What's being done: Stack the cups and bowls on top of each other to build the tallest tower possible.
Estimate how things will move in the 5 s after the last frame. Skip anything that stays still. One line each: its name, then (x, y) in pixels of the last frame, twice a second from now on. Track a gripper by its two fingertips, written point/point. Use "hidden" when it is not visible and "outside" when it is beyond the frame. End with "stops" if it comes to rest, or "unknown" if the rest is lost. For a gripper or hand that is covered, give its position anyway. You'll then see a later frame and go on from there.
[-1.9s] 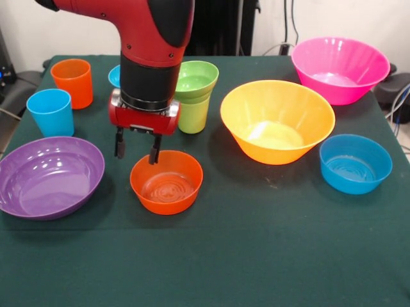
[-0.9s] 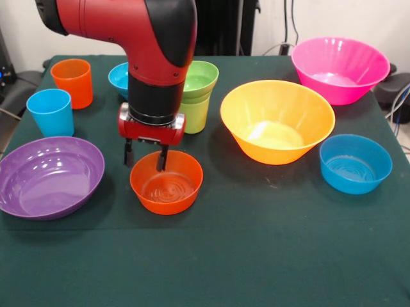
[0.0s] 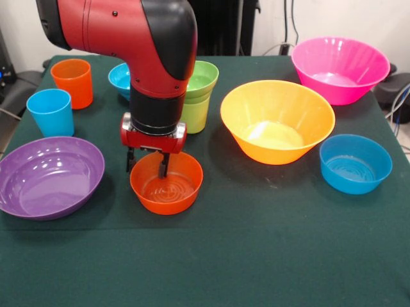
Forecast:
orange bowl: (167, 182) (165, 182) (174, 179) (173, 175) (159, 157) (123, 124) (122, 112) (176, 105) (207, 75) (205, 46) (202, 56)
gripper: (159, 175)/(136, 172) (156, 175)/(139, 172) (142, 177)/(141, 177) (143, 175)/(143, 175) (124, 159)/(124, 159) (88, 125)/(88, 125) (83, 113)/(83, 113) (141, 114)/(141, 114) (171, 83)/(171, 83) (168, 50)/(168, 50) (166, 63)/(166, 63)

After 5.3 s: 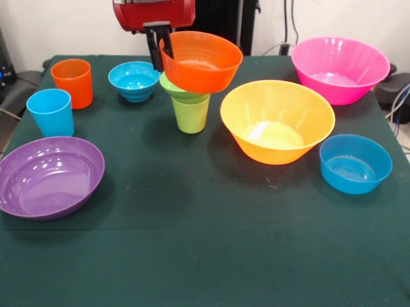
orange bowl: (201, 61) (200, 59) (197, 53) (190, 40) (189, 42) (194, 50) (199, 55) (199, 55) (199, 57) (200, 62) (199, 66)
gripper: (166, 67)/(166, 67) (166, 67)/(166, 67) (165, 57)/(165, 57) (159, 43)/(159, 43) (160, 46)/(160, 46) (166, 54)/(166, 54) (170, 59)/(170, 59) (170, 59)/(170, 59) (171, 60)/(171, 60) (172, 68)/(172, 68) (171, 71)/(171, 71)

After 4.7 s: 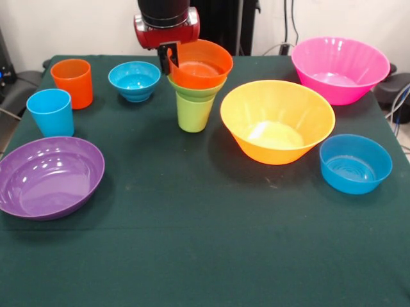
gripper: (172, 71)/(172, 71) (169, 71)/(169, 71) (166, 70)/(166, 70) (164, 68)/(164, 68) (172, 72)/(172, 72) (175, 76)/(175, 76) (175, 76)/(175, 76) (174, 76)/(174, 76) (168, 74)/(168, 74) (165, 72)/(165, 72) (165, 72)/(165, 72)

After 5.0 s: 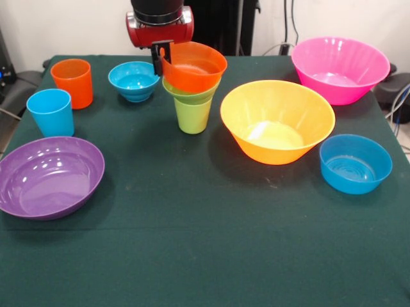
gripper: (165, 72)/(165, 72) (166, 73)/(166, 73) (166, 73)/(166, 73) (176, 72)/(156, 74) (177, 72)/(155, 74) (167, 67)/(144, 69) (163, 57)/(139, 59) (164, 54)/(138, 55) (158, 55)/(129, 55) (125, 43)/(93, 41) (122, 50)/(90, 47)

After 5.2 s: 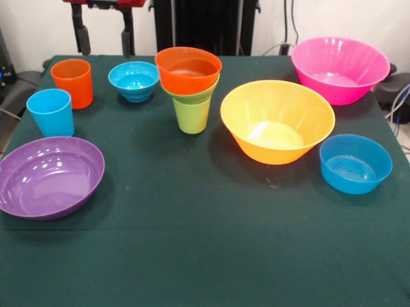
gripper: (125, 54)/(93, 52) (128, 69)/(98, 67) (123, 80)/(93, 78) (119, 91)/(89, 89) (117, 100)/(87, 99) (100, 104)/(71, 102) (88, 103)/(58, 100) (86, 99)/(57, 96) (93, 106)/(65, 103) (87, 108)/(59, 104) (81, 108)/(54, 103)

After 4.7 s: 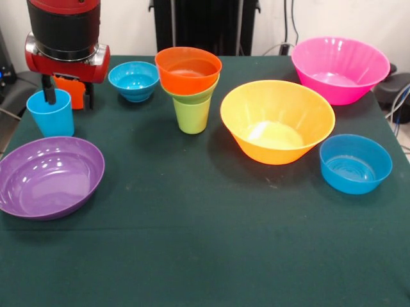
gripper: (85, 107)/(57, 102) (79, 108)/(52, 103) (77, 108)/(50, 103) (81, 110)/(55, 105) (81, 109)/(56, 104) (74, 109)/(50, 103) (65, 102)/(41, 95) (68, 103)/(45, 96) (58, 94)/(36, 87) (67, 93)/(45, 87) (79, 105)/(57, 101)

